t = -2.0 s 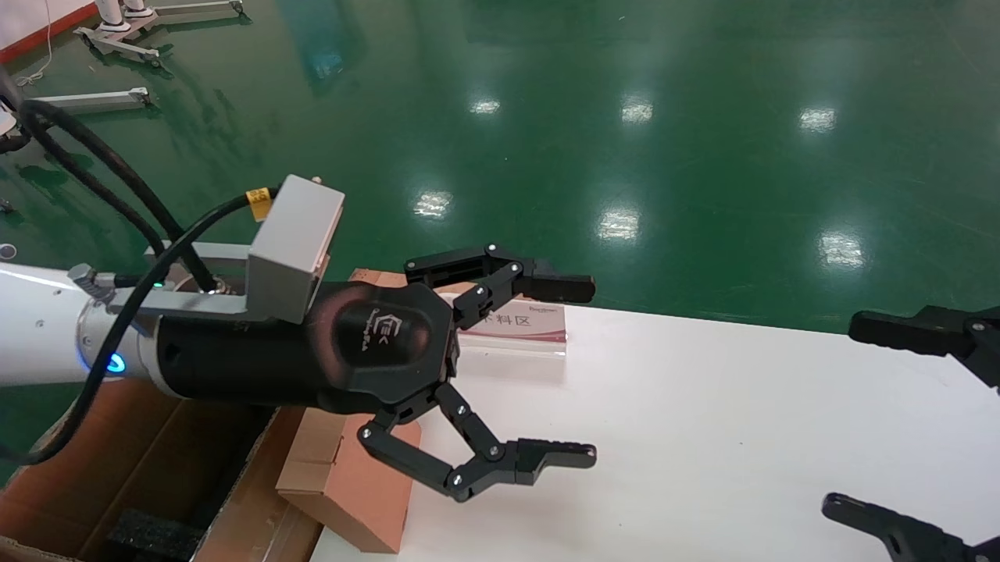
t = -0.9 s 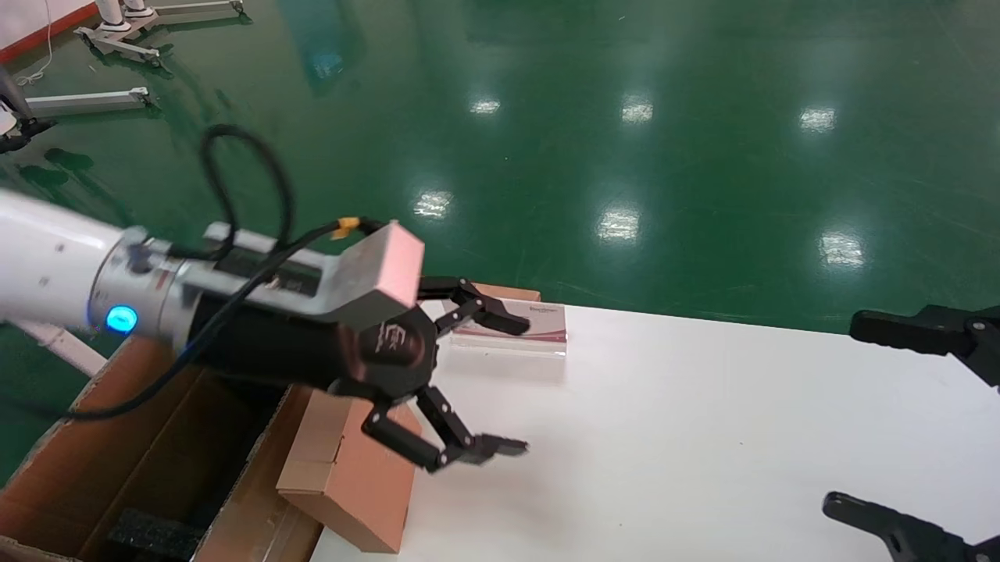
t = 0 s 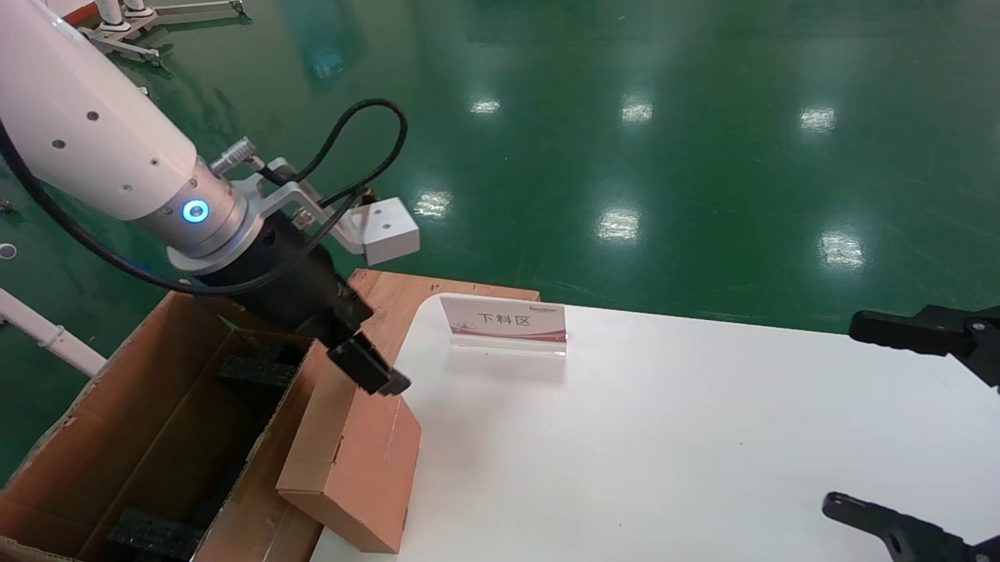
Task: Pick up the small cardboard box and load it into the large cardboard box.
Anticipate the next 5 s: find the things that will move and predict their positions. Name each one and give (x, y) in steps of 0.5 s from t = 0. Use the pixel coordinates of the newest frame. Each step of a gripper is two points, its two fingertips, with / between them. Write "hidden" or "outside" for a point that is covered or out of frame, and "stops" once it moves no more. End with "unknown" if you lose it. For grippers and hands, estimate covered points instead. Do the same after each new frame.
small cardboard box: (353, 448) (353, 448) (353, 448) (353, 448) (353, 448) (353, 447) (362, 441) (331, 387) (272, 304) (212, 221) (179, 260)
robot's left gripper: (424, 380)/(401, 317) (390, 415)/(361, 355) (372, 440)/(343, 381) (367, 458)/(338, 400) (372, 462)/(344, 405) (371, 460)/(344, 406) (369, 454)/(349, 415) (373, 424)/(365, 409) (341, 270)/(335, 263) (210, 212)/(203, 206) (111, 300)/(102, 294)
robot's right gripper: outside outside outside outside outside outside outside (972, 537)/(979, 475) (970, 510)/(972, 497) stops

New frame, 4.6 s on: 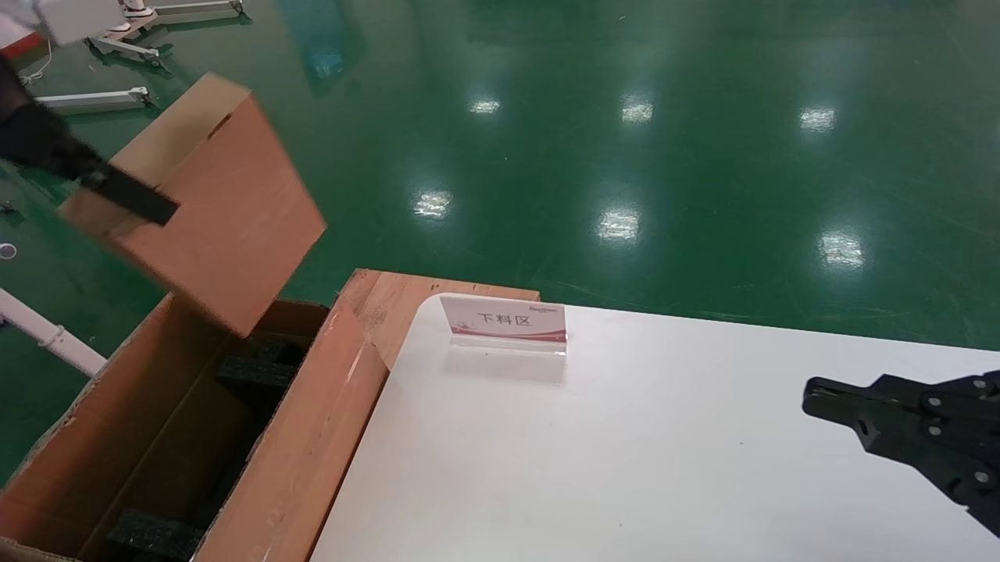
small cardboard box: (200, 205) (174, 274) (149, 344) (128, 401) (125, 406) (129, 410) (133, 416) (137, 422) (162, 441) (228, 470) (228, 470)
robot's left gripper: (185, 223)/(177, 217) (101, 317)/(93, 311) (107, 376)/(99, 371) (118, 393)/(111, 389) (116, 396)/(109, 393) (126, 399)/(119, 395) (128, 415)/(121, 411) (129, 417)/(118, 411) (135, 421)/(109, 407) (171, 382)/(132, 353) (268, 287)/(230, 241)
robot's right gripper: (970, 509)/(971, 498) (970, 515)/(973, 492) (976, 553)/(986, 464) outside outside stops

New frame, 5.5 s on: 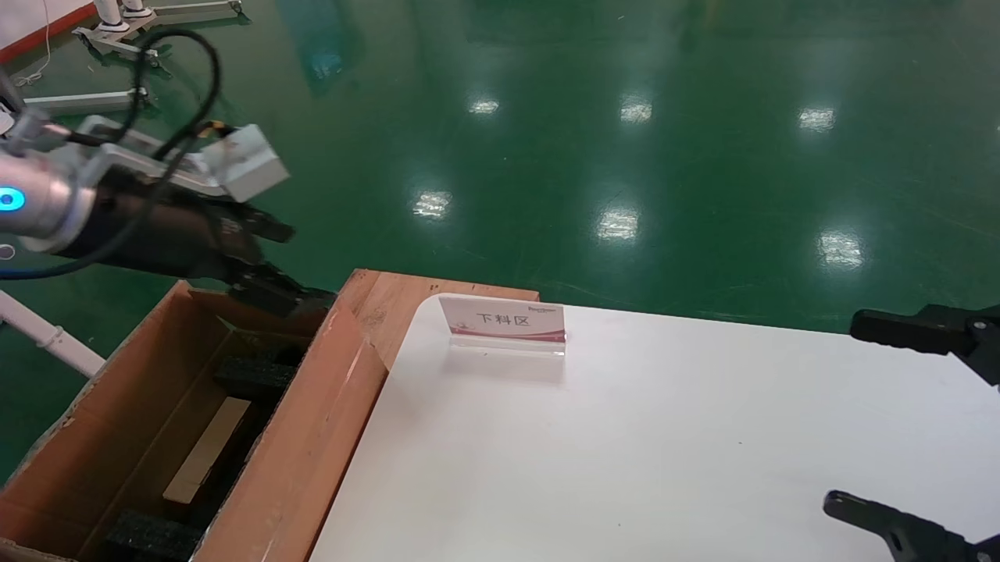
robot's left gripper: (351, 296)/(324, 238) (461, 349)/(447, 277) (556, 413)/(552, 314) (597, 453)/(598, 317) (571, 445)/(571, 293) (577, 451)/(578, 299) stops

